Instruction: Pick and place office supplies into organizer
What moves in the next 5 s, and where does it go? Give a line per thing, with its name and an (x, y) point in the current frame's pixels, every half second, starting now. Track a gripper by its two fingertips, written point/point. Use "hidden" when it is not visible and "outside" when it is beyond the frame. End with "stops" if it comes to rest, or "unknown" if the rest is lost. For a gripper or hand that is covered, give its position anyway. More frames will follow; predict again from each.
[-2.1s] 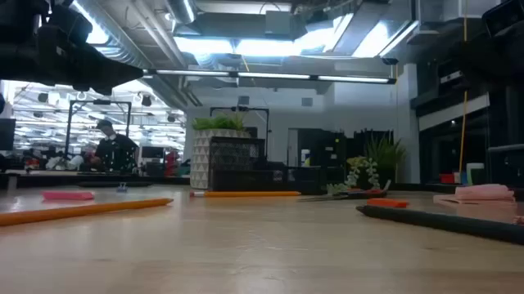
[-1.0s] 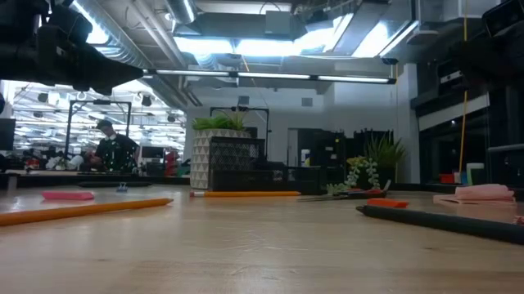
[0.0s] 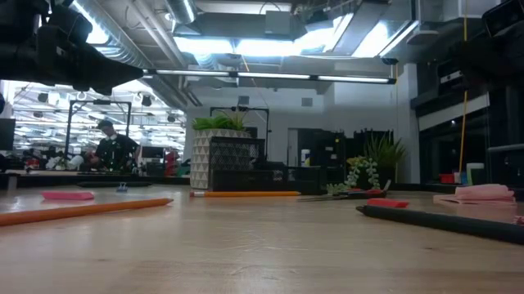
robot's right gripper: (454, 53)/(450, 55) (454, 53)/(450, 55) (454, 53)/(450, 55) (454, 53)/(450, 55) (454, 53)/(450, 55) (454, 53)/(450, 55) (452, 54)/(448, 56) (440, 46)/(436, 47) (434, 49)/(431, 51) (420, 56)/(418, 58) (410, 56)/(410, 57)

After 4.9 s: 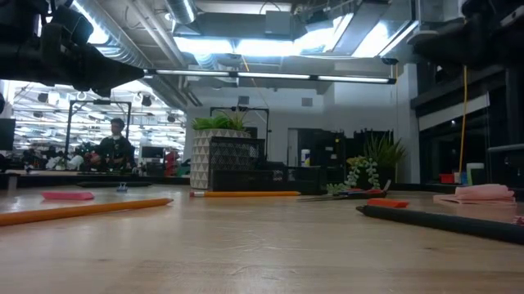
robot's right gripper: (413, 53)/(413, 54) (393, 66)/(392, 66) (391, 78)/(391, 78) (418, 85)/(418, 85) (459, 133)/(459, 133) (483, 145)/(482, 145) (501, 148)/(497, 149) (504, 157)/(494, 157) (502, 170)/(491, 169) (494, 178)/(486, 178) (480, 181)/(473, 179)

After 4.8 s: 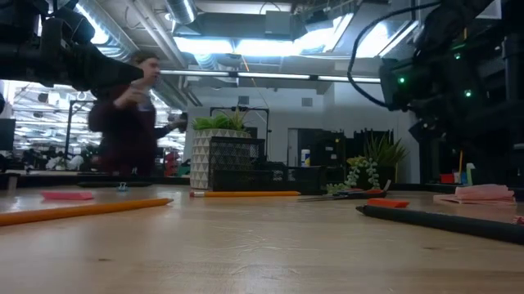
pink sticky note pad: (479, 194) (479, 194) (479, 194) (479, 194) (480, 195) (483, 196) (489, 194) (430, 163) (356, 131) (324, 130) (304, 138)
robot's right gripper: (505, 188)/(496, 187) (473, 178)/(465, 176) (480, 181)/(471, 180) (494, 195)/(483, 193) (501, 201)/(490, 198) (496, 200)/(496, 200) (502, 194)/(501, 194) (433, 155)/(433, 155) (361, 120)/(361, 120) (331, 119)/(331, 119) (313, 131)/(313, 131)

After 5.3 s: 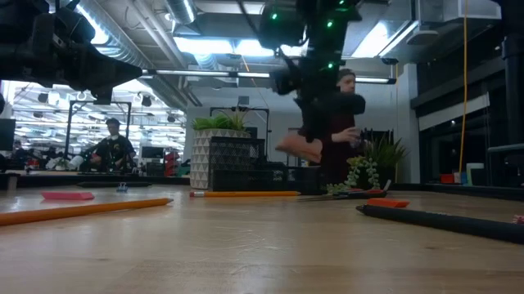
pink sticky note pad: (299, 148) (296, 156) (292, 158) (292, 158) (297, 171) (297, 174) (298, 178) (300, 184) stops
robot's right gripper: (311, 145)/(311, 145) (306, 152)/(306, 152) (302, 154)/(302, 154) (301, 156)/(301, 156) (308, 168)/(308, 168) (305, 170)/(305, 170) (305, 171)/(305, 170) (306, 168)/(303, 164) (293, 122)/(292, 121) (284, 90)/(285, 90) (307, 106)/(308, 106)

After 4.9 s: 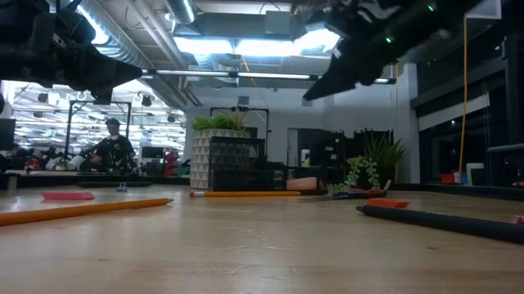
black pen: (115, 185) (115, 185) (115, 185) (115, 185) (115, 185) (115, 185) (115, 185) (116, 184) (122, 172) (150, 127) (200, 81)
robot's left gripper: (141, 74)/(141, 74) (144, 93)/(144, 92) (151, 106)/(152, 106) (129, 140)/(132, 141) (119, 159)/(123, 161) (118, 177)/(121, 179) (117, 188)/(120, 189) (118, 189)/(118, 189) (127, 173)/(127, 173) (154, 120)/(154, 120) (209, 71)/(208, 71)
robot's right gripper: (306, 103)/(306, 103) (314, 101)/(314, 101) (312, 103)/(312, 103) (311, 104)/(311, 104) (312, 104)/(311, 104) (312, 106)/(312, 106) (314, 113)/(314, 113) stops

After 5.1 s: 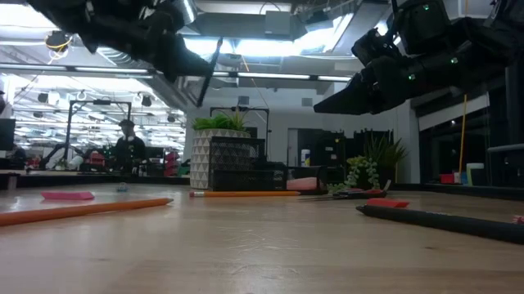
black pen: (210, 72) (223, 80) (234, 92) (242, 114) (244, 118) (245, 120) (245, 128) (251, 151) (243, 158) stops
robot's left gripper: (214, 68)/(214, 67) (226, 76)/(226, 76) (236, 84)/(237, 84) (244, 110)/(245, 109) (246, 120)/(246, 120) (244, 128)/(245, 127) (244, 127)/(245, 126) (244, 124)/(246, 123) (236, 97)/(237, 96) (220, 63)/(220, 63) (205, 76)/(205, 76)
robot's right gripper: (313, 112)/(313, 113) (312, 106)/(312, 106) (311, 104)/(311, 105) (311, 104)/(311, 105) (312, 106)/(312, 106) (312, 106)/(312, 106) (312, 106)/(312, 106) (312, 106)/(312, 106) (312, 106)/(312, 106) (310, 121)/(310, 121) (352, 125)/(352, 125)

